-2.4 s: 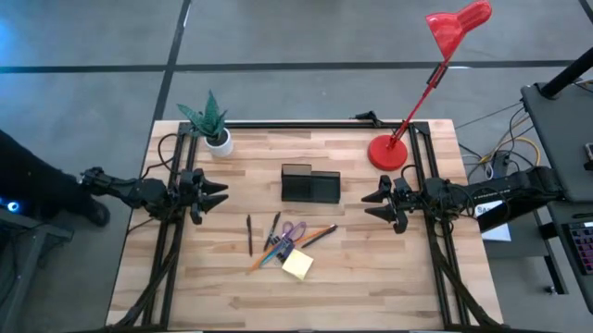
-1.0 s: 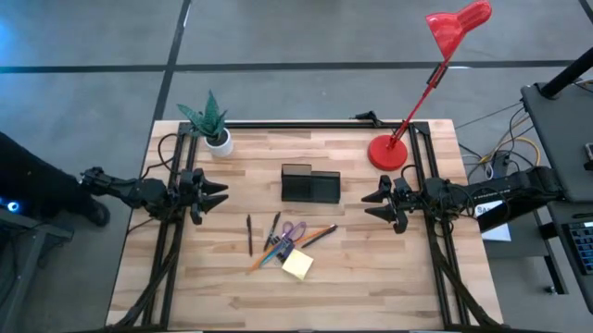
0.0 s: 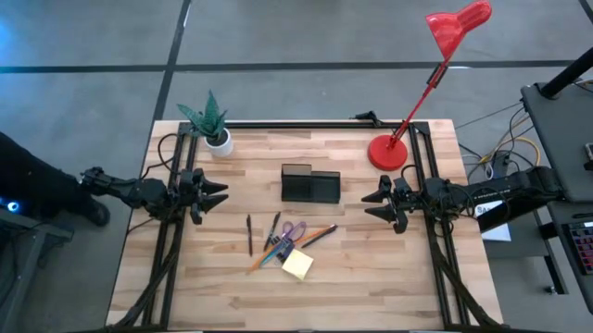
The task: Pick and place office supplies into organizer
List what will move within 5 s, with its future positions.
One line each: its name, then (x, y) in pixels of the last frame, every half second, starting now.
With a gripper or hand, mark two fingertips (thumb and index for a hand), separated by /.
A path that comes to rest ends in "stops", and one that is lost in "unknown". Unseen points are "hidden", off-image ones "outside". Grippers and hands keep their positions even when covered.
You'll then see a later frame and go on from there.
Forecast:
hand on the left: outside outside outside (5, 136)/(29, 151) (16, 180)/(29, 191) (4, 263)/(9, 270) outside outside outside outside outside
robot's right gripper: (364, 210)/(361, 201) (364, 210)/(361, 201) (364, 210)/(361, 201) (364, 210)/(361, 201) (364, 210)/(361, 201) (364, 210)/(361, 201) (364, 210)/(361, 201) (364, 210)/(361, 201) (364, 210)/(361, 201) (363, 205)/(361, 196) (364, 185)/(363, 180)

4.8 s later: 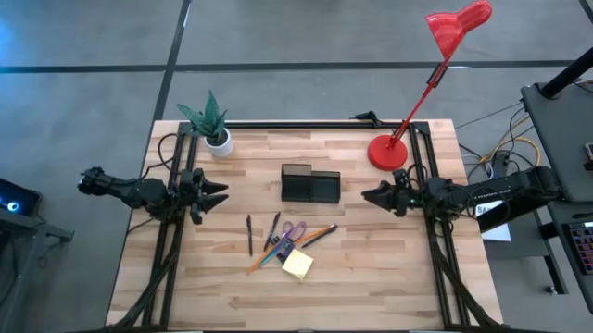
robot's left gripper: (228, 188)/(229, 196) (228, 188)/(229, 196) (225, 182)/(224, 187) (221, 176)/(218, 180) (230, 191)/(227, 197) (232, 195)/(230, 202) stops
robot's right gripper: (364, 197)/(361, 194) (364, 175)/(362, 173) (340, 178)/(340, 176) (322, 204)/(326, 196) (310, 232)/(305, 221) (294, 247)/(288, 237) (289, 249)/(284, 238) (289, 253)/(284, 243) (290, 250)/(286, 242) (289, 247)/(288, 244) (287, 243)/(287, 243)

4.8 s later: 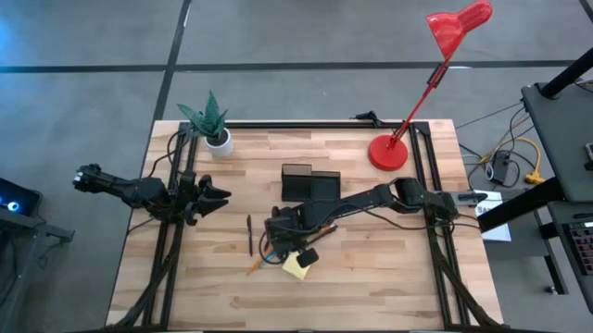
robot's left gripper: (232, 196)/(230, 202) (232, 196)/(230, 202) (232, 196)/(230, 202) (232, 196)/(230, 202) (232, 195)/(230, 201) (233, 193)/(232, 198) (238, 207)/(236, 213) stops
robot's right gripper: (288, 245)/(288, 245) (283, 236)/(282, 236) (288, 201)/(288, 201) (290, 197)/(290, 197) (291, 191)/(291, 191) (283, 198)/(286, 193) (276, 236)/(276, 226) (270, 240)/(270, 230) (271, 242)/(271, 232) (272, 242)/(272, 235) (269, 240)/(269, 237)

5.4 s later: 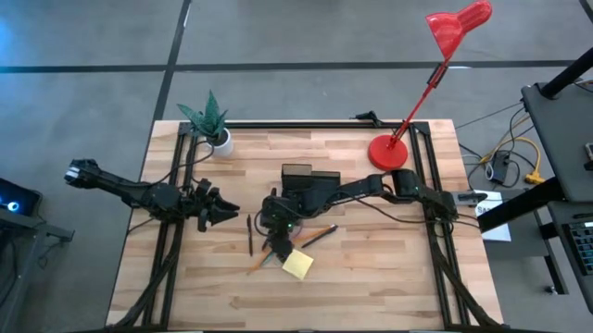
robot's right gripper: (269, 242)/(269, 235) (269, 247)/(269, 238) (266, 248)/(265, 239) (269, 250)/(268, 242) (268, 251)/(267, 244) (268, 250)/(268, 248) (267, 246)/(267, 246) (267, 218)/(267, 217) (293, 189)/(293, 189) stops

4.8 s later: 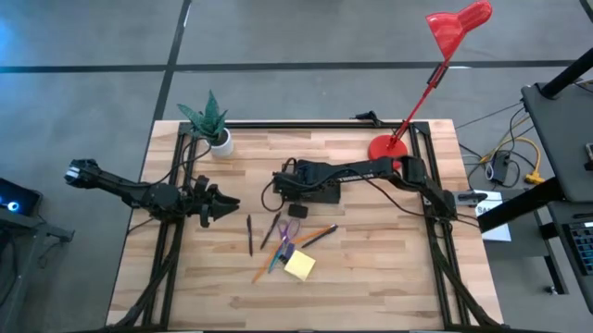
robot's left gripper: (240, 203)/(240, 207) (240, 199)/(240, 204) (240, 199)/(240, 203) (240, 200)/(239, 202) (240, 203)/(240, 205) (240, 200)/(239, 202) (241, 219)/(239, 222) stops
robot's right gripper: (296, 192)/(296, 191) (293, 191)/(293, 189) (277, 199)/(277, 189) (265, 198)/(265, 189) (261, 207)/(265, 199) (272, 240)/(269, 231) (275, 224)/(270, 217) (277, 224)/(272, 216) (281, 226)/(277, 220) (283, 223)/(282, 222) (280, 219)/(279, 219)

